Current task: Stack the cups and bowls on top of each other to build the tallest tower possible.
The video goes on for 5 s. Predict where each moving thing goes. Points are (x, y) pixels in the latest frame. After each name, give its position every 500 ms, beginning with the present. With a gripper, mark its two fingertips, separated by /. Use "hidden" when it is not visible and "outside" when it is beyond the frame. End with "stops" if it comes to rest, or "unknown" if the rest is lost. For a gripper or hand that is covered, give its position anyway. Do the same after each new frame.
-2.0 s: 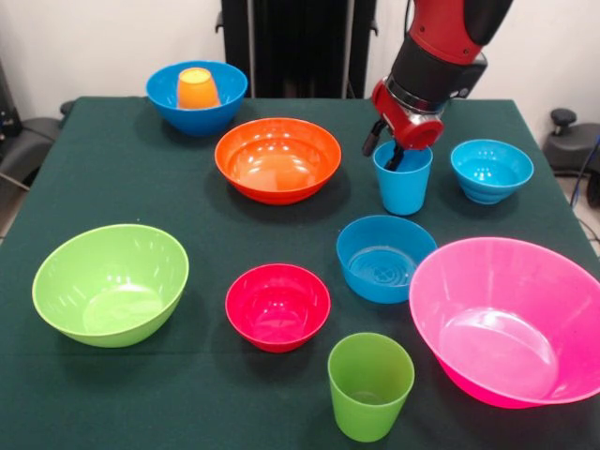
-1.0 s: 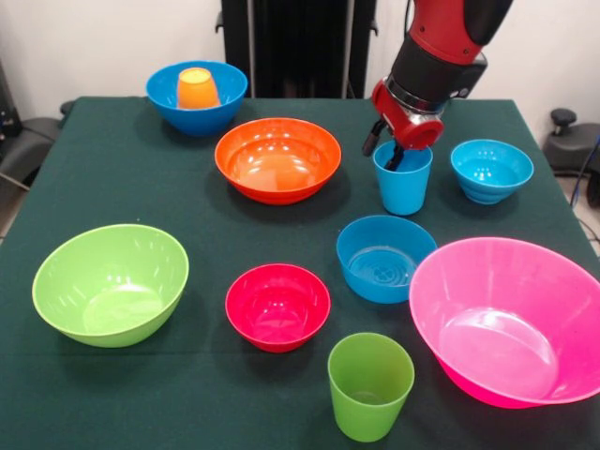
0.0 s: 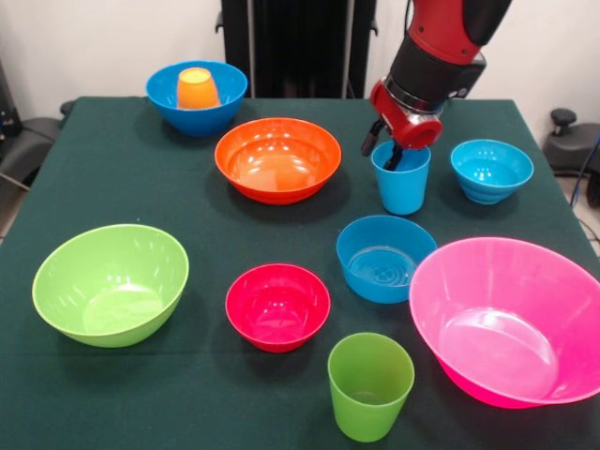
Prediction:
light blue cup: (401, 177) (398, 177) (397, 176) (397, 176) (396, 176) (395, 176) (387, 179) (384, 179) (375, 174) (369, 166) (383, 135)
gripper: (378, 178)/(365, 158) (375, 178)/(362, 158) (375, 178)/(362, 158) (375, 178)/(362, 158) (375, 178)/(362, 158) (373, 177)/(361, 159) (370, 165)/(370, 165) (367, 166)/(367, 166) (359, 163)/(359, 163) (348, 153)/(348, 153) (360, 136)/(360, 136)

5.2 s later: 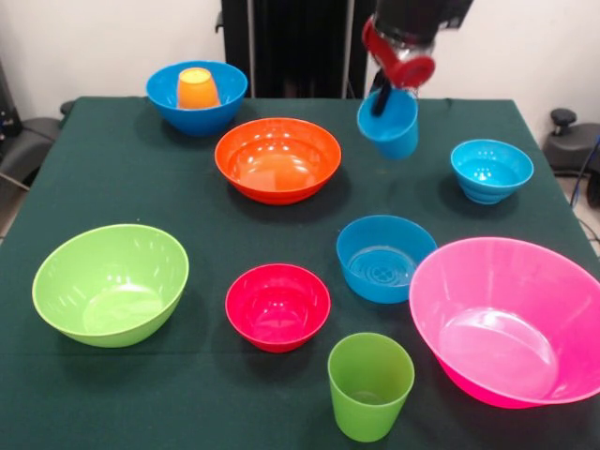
light blue cup: (389, 123) (388, 72) (359, 53) (340, 48) (328, 45) (319, 40) (318, 40) (303, 43) (282, 53) (270, 62) (262, 76)
gripper: (376, 99)/(376, 99) (368, 55)/(368, 55) (335, 39)/(335, 39) (324, 37)/(324, 37) (309, 34)/(309, 34) (304, 30)/(304, 30) (302, 30)/(302, 30) (281, 36)/(281, 36) (260, 46)/(260, 46) (251, 57)/(251, 57) (242, 73)/(242, 73)

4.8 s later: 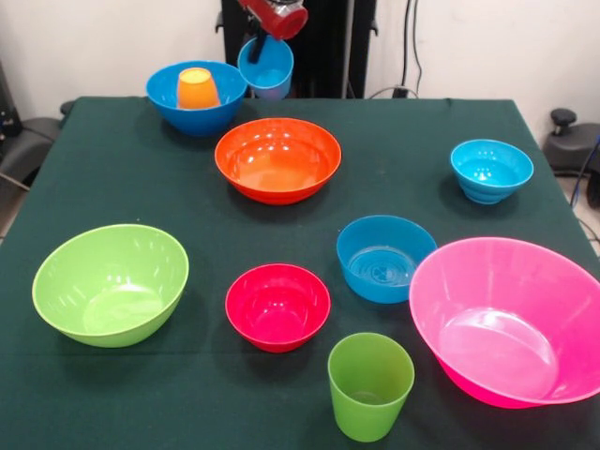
light blue cup: (265, 67) (257, 87) (252, 100) (252, 106) (256, 107) (258, 110) (259, 116) (266, 122) (285, 125) (296, 127) (296, 129)
orange bowl: (277, 160) (278, 160) (283, 155) (288, 153) stops
gripper: (247, 61)/(247, 61) (239, 80)/(239, 80) (231, 95)/(231, 95) (231, 99)/(231, 99) (236, 99)/(236, 99) (237, 101)/(237, 101) (238, 106)/(238, 106) (245, 113)/(245, 113) (263, 115)/(263, 115) (277, 118)/(277, 118) (276, 121)/(276, 121)

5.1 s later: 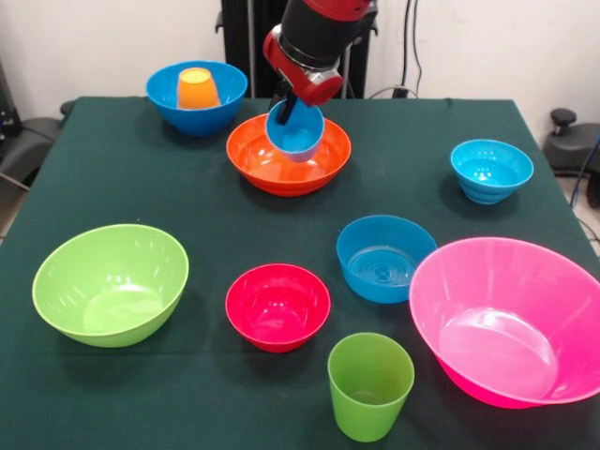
light blue cup: (295, 129) (291, 128) (289, 128) (286, 133) (282, 141) (280, 146) stops
gripper: (276, 121)/(276, 121) (272, 119)/(272, 119) (270, 119)/(270, 119) (267, 124)/(267, 124) (262, 134)/(262, 134) stops

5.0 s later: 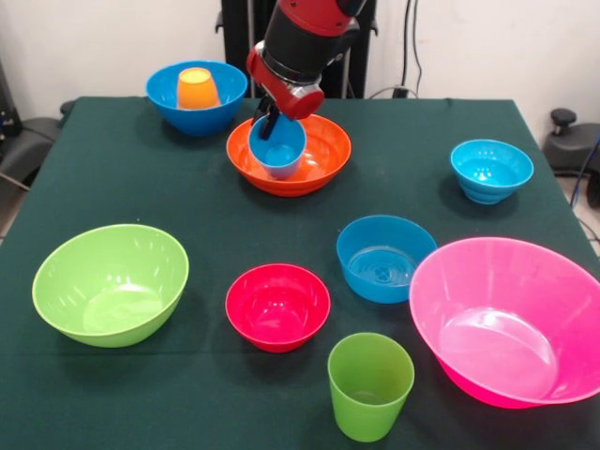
light blue cup: (277, 146) (277, 146) (277, 146) (276, 146) (268, 148) (265, 150) (264, 150) (272, 149) (284, 148) (297, 151) (283, 138)
gripper: (258, 136)/(258, 136) (258, 136)/(258, 136) (258, 136)/(258, 136) (257, 136)/(257, 136) (264, 145)/(249, 127) (264, 146)/(247, 126) (264, 146)/(247, 126) (265, 143)/(249, 122) (288, 124)/(271, 104) (306, 109)/(290, 89) (307, 102)/(291, 82)

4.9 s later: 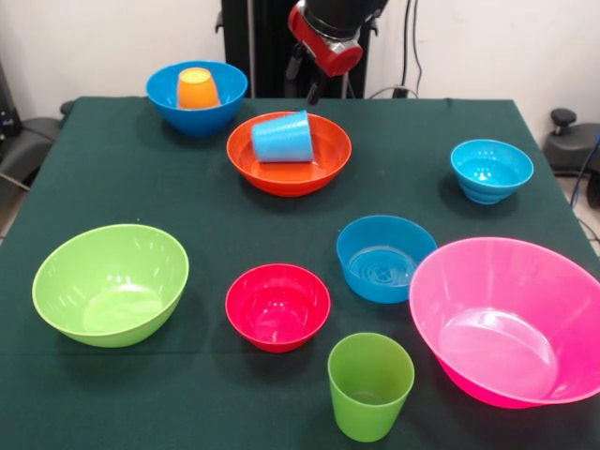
gripper: (307, 102)/(291, 82) (306, 100)/(291, 81) (283, 95)/(268, 76) (239, 87)/(226, 69) (242, 88)/(228, 70) (244, 87)/(230, 69) (243, 86)/(229, 68) (241, 84)/(227, 67) (236, 80)/(222, 62) (228, 77)/(214, 59) (220, 73)/(205, 55)

